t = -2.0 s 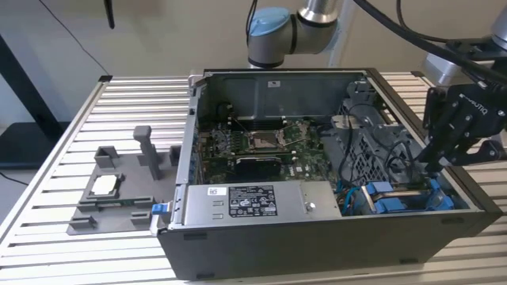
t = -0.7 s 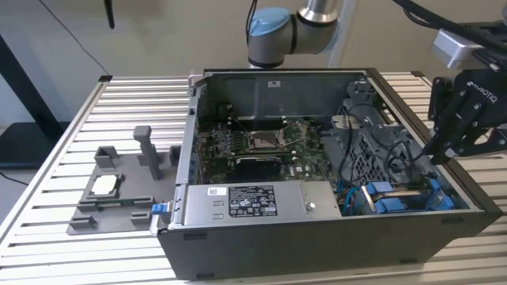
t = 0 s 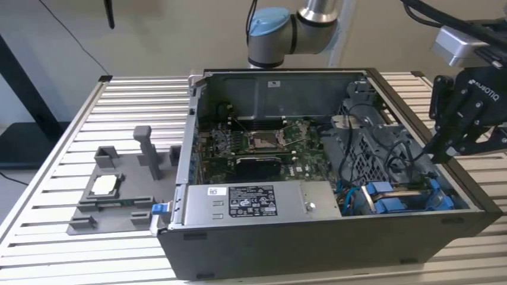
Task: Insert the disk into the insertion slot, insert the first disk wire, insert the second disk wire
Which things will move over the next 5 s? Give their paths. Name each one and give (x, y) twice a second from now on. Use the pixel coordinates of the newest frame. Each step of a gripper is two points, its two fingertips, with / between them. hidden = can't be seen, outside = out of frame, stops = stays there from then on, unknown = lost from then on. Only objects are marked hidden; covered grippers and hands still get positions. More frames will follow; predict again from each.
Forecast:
gripper: (433, 153)/(439, 162) (438, 153)/(445, 162) (445, 152)/(452, 161) (451, 152)/(458, 160) (451, 151)/(458, 160) (451, 150)/(457, 159) (450, 150)/(456, 159) (448, 149)/(454, 158) stops

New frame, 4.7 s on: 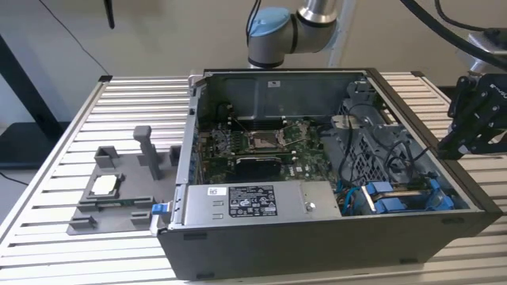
black disk cable: (416, 159) (416, 159) (416, 159) (416, 159) (416, 159) (416, 159) (414, 157) (412, 155) (407, 152) (401, 149) (396, 147)
gripper: (446, 150)/(451, 159) (446, 151)/(451, 160) (447, 151)/(452, 159) (447, 151)/(451, 159) (448, 153)/(450, 156) (448, 153)/(450, 156) (446, 152)/(448, 155) (440, 151)/(442, 154) (433, 148)/(434, 151) (426, 146)/(427, 149) (421, 142)/(423, 145)

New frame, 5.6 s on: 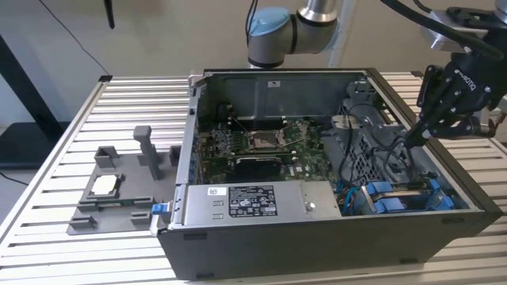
gripper: (415, 140)/(416, 143) (408, 141)/(409, 144) (403, 141)/(405, 144) (404, 144)/(405, 147) (407, 149)/(409, 152) (410, 154)/(411, 157) (409, 156)/(410, 159) (404, 158)/(405, 161) (405, 159)/(406, 162) (410, 159)/(412, 163) (416, 161)/(417, 164)

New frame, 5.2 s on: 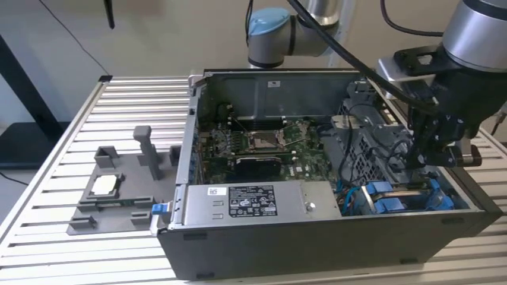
gripper: (415, 162)/(416, 166) (413, 166)/(414, 169) (413, 166)/(414, 169) (412, 167)/(414, 171) (412, 170)/(413, 173) (412, 173)/(414, 176) (413, 175)/(414, 178) stops

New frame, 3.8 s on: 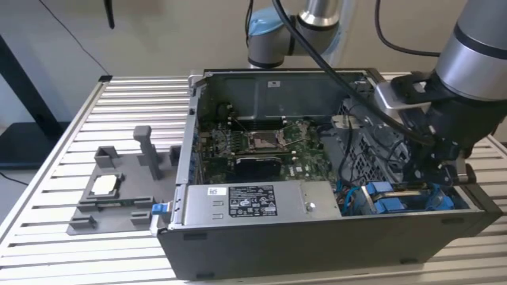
gripper: (412, 176)/(414, 179) (412, 177)/(414, 180) (412, 178)/(414, 181) (412, 178)/(414, 182) (412, 179)/(413, 182) (411, 180)/(412, 184) (410, 174)/(414, 182) (412, 172)/(416, 180) (412, 168)/(416, 176) (413, 161)/(417, 169) (414, 153)/(417, 162)

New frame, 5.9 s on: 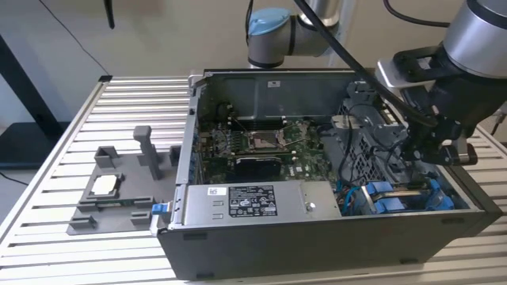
gripper: (409, 150)/(413, 159) (408, 151)/(411, 158) (408, 153)/(410, 156) (409, 158)/(411, 161) (411, 164)/(413, 167) (411, 170)/(413, 174) (409, 174)/(411, 178) (409, 176)/(410, 180) stops

